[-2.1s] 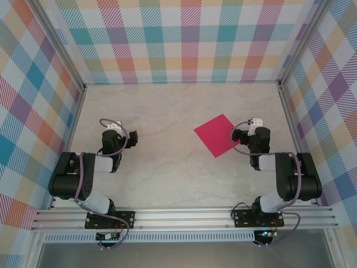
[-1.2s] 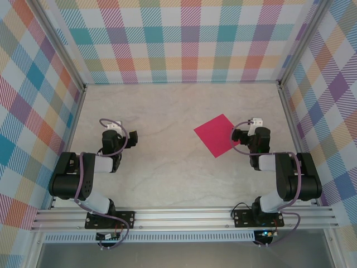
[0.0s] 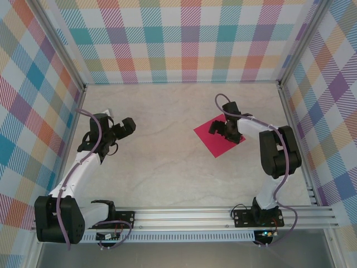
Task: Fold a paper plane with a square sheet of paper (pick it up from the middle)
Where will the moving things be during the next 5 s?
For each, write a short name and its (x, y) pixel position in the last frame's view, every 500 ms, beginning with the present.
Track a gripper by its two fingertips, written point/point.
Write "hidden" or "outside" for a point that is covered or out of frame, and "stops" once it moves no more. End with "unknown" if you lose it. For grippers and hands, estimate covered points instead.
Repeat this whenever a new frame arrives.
red square paper sheet: (220, 135) (216, 149) (214, 160) (214, 160) (214, 159) (211, 158) (200, 155) (189, 151) stops
robot's left gripper: (115, 130)/(132, 123) (117, 133)/(133, 124) (120, 135)/(135, 127) (122, 135)/(137, 126) (122, 135)/(137, 126) (123, 135)/(138, 126) (139, 145)/(150, 137) (159, 152)/(168, 147) (166, 150)/(174, 146) (169, 150)/(177, 147) (170, 150)/(178, 146)
robot's right gripper: (213, 133)/(229, 139) (206, 155)/(224, 162) (205, 157)/(224, 154) (204, 163)/(222, 158) (205, 163)/(220, 159) (203, 160)/(210, 159) (181, 146)/(184, 147) (185, 150)/(191, 153) (188, 149)/(198, 152) (191, 148)/(200, 152) (190, 148)/(201, 152)

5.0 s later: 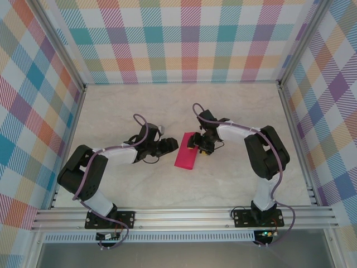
robot's left gripper: (170, 150)/(178, 146) (170, 150)/(178, 147) (170, 150)/(178, 147) (171, 151)/(178, 148) (177, 151)/(180, 150) (182, 153)/(183, 152) (181, 154)/(181, 154) stops
robot's right gripper: (190, 148)/(201, 152) (189, 149)/(201, 152) (190, 149)/(201, 152) (190, 149)/(201, 153) (190, 150)/(202, 154) (190, 150)/(202, 154) (190, 150)/(202, 154) (188, 147)/(201, 152) (187, 144)/(193, 146) (188, 149)/(192, 151) (191, 145)/(199, 149)

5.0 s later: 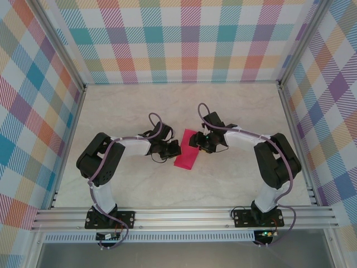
robot's left gripper: (181, 154)/(181, 154) (181, 154)/(181, 154) (179, 154)/(180, 153) (177, 149)/(179, 148) (179, 145)/(181, 144) (185, 148)/(188, 147) (181, 157)/(182, 157) (181, 157)/(181, 157) (179, 157)/(180, 157) (180, 156)/(181, 156) (181, 156)/(183, 155)

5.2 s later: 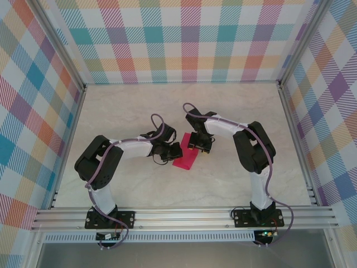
robot's right gripper: (193, 151)/(203, 153) (193, 151)/(203, 153) (191, 146)/(201, 149) (189, 147)/(192, 148) (191, 145)/(194, 146) (194, 142)/(196, 143) (196, 137)/(198, 138) (197, 135)/(198, 136) (190, 148)/(192, 149) (188, 157)/(189, 158) (187, 156)/(189, 157)

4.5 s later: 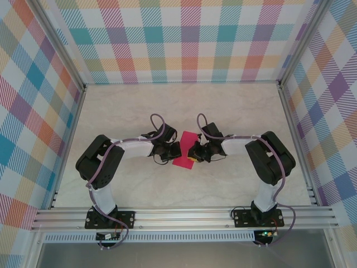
robot's left gripper: (179, 156)/(179, 156) (178, 155)/(179, 155) (179, 153)/(179, 153) (178, 154)/(178, 154) (178, 154)/(178, 154) (178, 154)/(178, 154) (176, 154)/(177, 153) (175, 149)/(178, 148) (171, 149)/(177, 147) (178, 152)/(183, 151) (180, 161)/(180, 161)
robot's right gripper: (188, 157)/(189, 158) (187, 156)/(189, 157) (187, 156)/(188, 157) (184, 162)/(185, 163) (182, 164)/(183, 165) (181, 168)/(182, 169) (187, 171)/(188, 171) (192, 152)/(196, 153) (187, 144)/(190, 145) stops

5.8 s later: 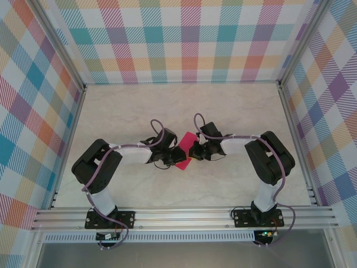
robot's left gripper: (183, 160)/(186, 159) (185, 165)/(186, 165) (185, 165)/(185, 165) (184, 165)/(185, 165) (184, 165)/(184, 165) (184, 164)/(185, 164) (190, 159)/(191, 158) (187, 162)/(187, 162) (179, 171)/(180, 171) (168, 159)/(176, 157) (164, 161)/(174, 157)
robot's right gripper: (189, 156)/(189, 156) (189, 156)/(189, 156) (194, 150)/(194, 150) (204, 137)/(204, 137) (196, 140)/(196, 140) (193, 149)/(193, 149) (192, 148)/(192, 148) (192, 148)/(192, 148) (191, 148)/(191, 148) (192, 141)/(198, 143) (192, 137)/(199, 140)

